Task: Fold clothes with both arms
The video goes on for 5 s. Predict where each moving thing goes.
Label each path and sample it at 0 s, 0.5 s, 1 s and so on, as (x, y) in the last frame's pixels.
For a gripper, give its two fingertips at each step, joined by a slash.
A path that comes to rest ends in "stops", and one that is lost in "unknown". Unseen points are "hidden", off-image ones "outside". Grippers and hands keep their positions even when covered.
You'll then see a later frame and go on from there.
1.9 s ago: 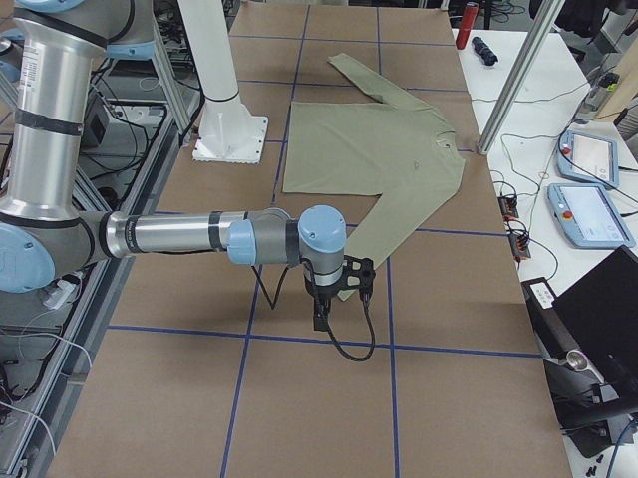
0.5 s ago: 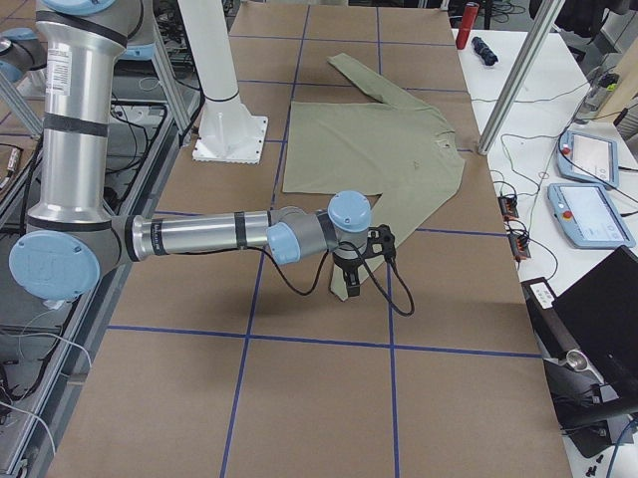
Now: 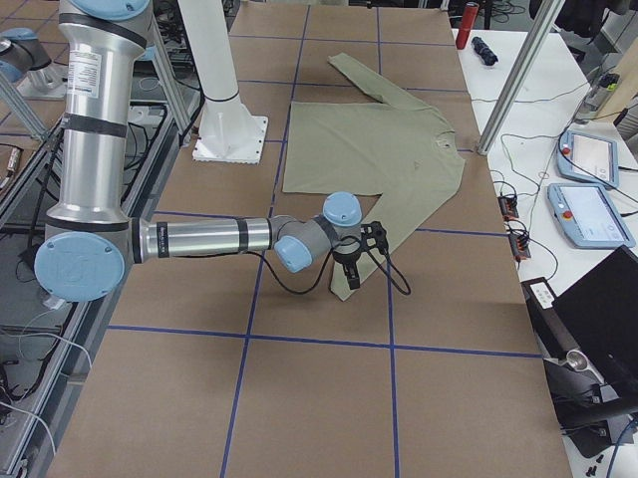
olive green long-sleeve shirt: (376, 159) (376, 159) (376, 159) (376, 159) (376, 159) (377, 157) (378, 156) (377, 152) (376, 149) (374, 145) (372, 144)
robot's right gripper: (345, 258)/(353, 285) (339, 267)/(344, 293) (335, 275)/(339, 301) (335, 277)/(339, 298) (338, 278)/(339, 285) (344, 262)/(344, 264) (370, 219)/(370, 220) (396, 155)/(396, 156) (404, 103)/(405, 104) (388, 85)/(389, 86) (371, 84)/(372, 85)

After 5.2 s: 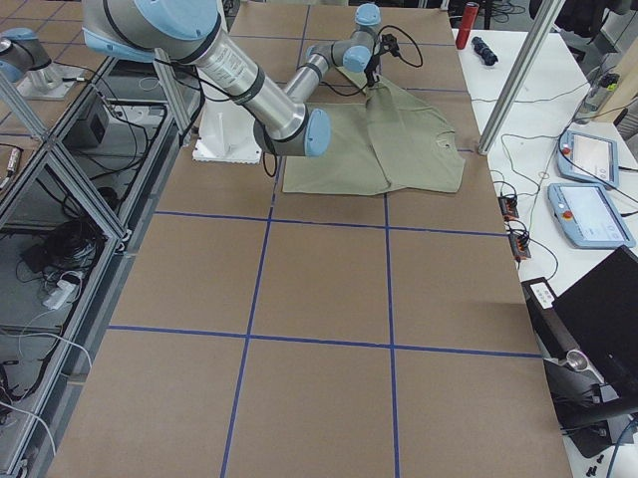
robot's left gripper: (382, 1)/(373, 9) (384, 0)/(375, 9) (385, 0)/(377, 9) (384, 3)/(377, 11) (384, 3)/(377, 12) (385, 3)/(377, 12) (385, 3)/(378, 12) (386, 3)/(378, 11) (387, 3)/(379, 12) (379, 8)/(375, 17) (356, 33)/(357, 41)
robot's right gripper: (370, 85)/(371, 86) (375, 93)/(375, 94) (359, 75)/(364, 85) (362, 78)/(368, 92) (370, 97)/(376, 110) (366, 103)/(372, 117) (359, 101)/(364, 115) (355, 100)/(361, 114) (348, 90)/(353, 105) (350, 81)/(353, 96) (359, 99)/(361, 115)

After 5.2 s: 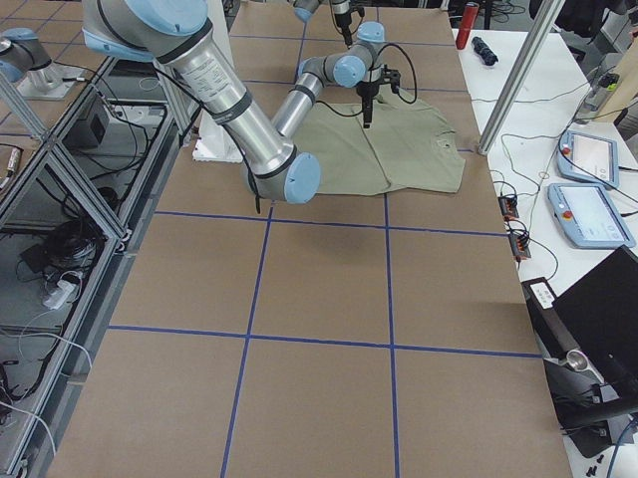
robot's left gripper: (347, 45)/(350, 52) (335, 52)/(340, 59) (336, 51)/(340, 59) (337, 51)/(341, 59) (336, 53)/(339, 61) (336, 54)/(339, 60) (338, 58)/(338, 58) (339, 57)/(339, 57) (353, 60)/(353, 61) (390, 57)/(390, 58) (417, 68)/(417, 68)
robot's right gripper: (364, 111)/(366, 128) (366, 137)/(369, 155) (365, 145)/(369, 164) (365, 146)/(368, 166) (365, 146)/(368, 166) (365, 146)/(369, 165) (365, 146)/(369, 165) (364, 148)/(368, 168) (354, 166)/(357, 187) (350, 195)/(352, 218) (347, 207)/(349, 231)

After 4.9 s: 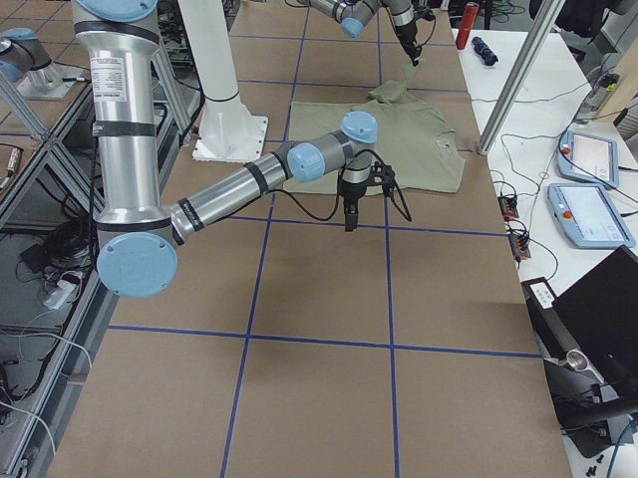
robot's left gripper: (415, 65)/(415, 66) (415, 93)/(415, 94) (403, 117)/(403, 118) (381, 139)/(382, 139) (365, 151)/(366, 151) (362, 155)/(363, 156) (357, 147)/(363, 156) (348, 123)/(352, 134) (339, 96)/(339, 107) (336, 81)/(335, 90) (336, 75)/(334, 84)
robot's right gripper: (347, 206)/(349, 230) (347, 214)/(348, 238) (348, 221)/(348, 245) (349, 223)/(349, 247) (349, 223)/(349, 247) (350, 223)/(350, 247) (353, 222)/(353, 246) (353, 208)/(353, 232) (339, 187)/(338, 209) (346, 167)/(346, 186) (354, 169)/(355, 186)

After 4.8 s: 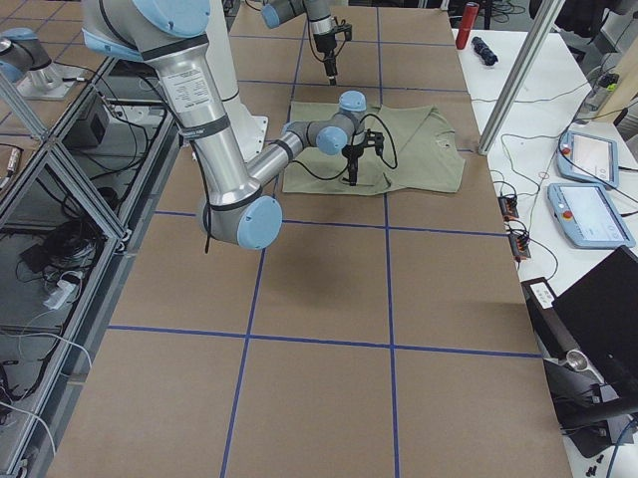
robot's right gripper: (352, 167)/(353, 185) (358, 169)/(359, 186) (363, 171)/(365, 188) (366, 173)/(368, 189) (369, 178)/(372, 195) (368, 188)/(371, 204) (359, 182)/(362, 200) (329, 173)/(329, 191) (303, 174)/(301, 192) (299, 178)/(295, 196) (292, 178)/(289, 196)

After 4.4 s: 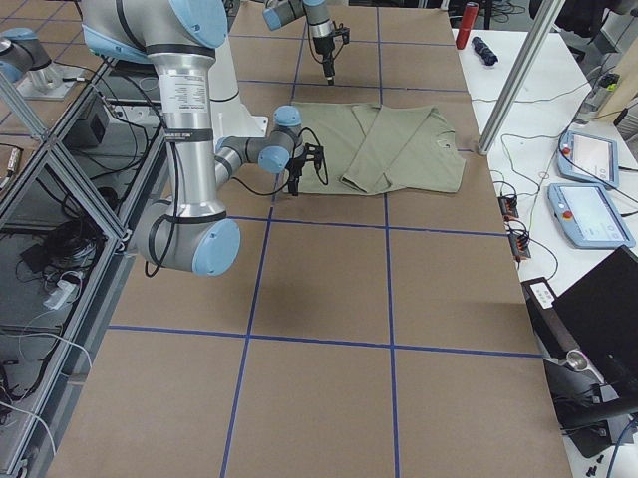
robot's left gripper: (333, 76)/(332, 85) (333, 75)/(331, 84) (333, 75)/(331, 84) (333, 75)/(331, 84) (331, 75)/(329, 84) (330, 75)/(328, 83) (330, 74)/(328, 83) (329, 74)/(328, 83) (323, 82)/(324, 91) (300, 93)/(302, 103) (298, 98)/(301, 109)
robot's right gripper: (299, 177)/(296, 195) (294, 179)/(290, 197) (289, 177)/(286, 195) (287, 174)/(284, 191) (288, 175)/(285, 192) (288, 179)/(285, 195) (287, 185)/(286, 192) (287, 186)/(287, 187) (288, 178)/(288, 179) (289, 172)/(289, 173) (289, 170)/(289, 171)

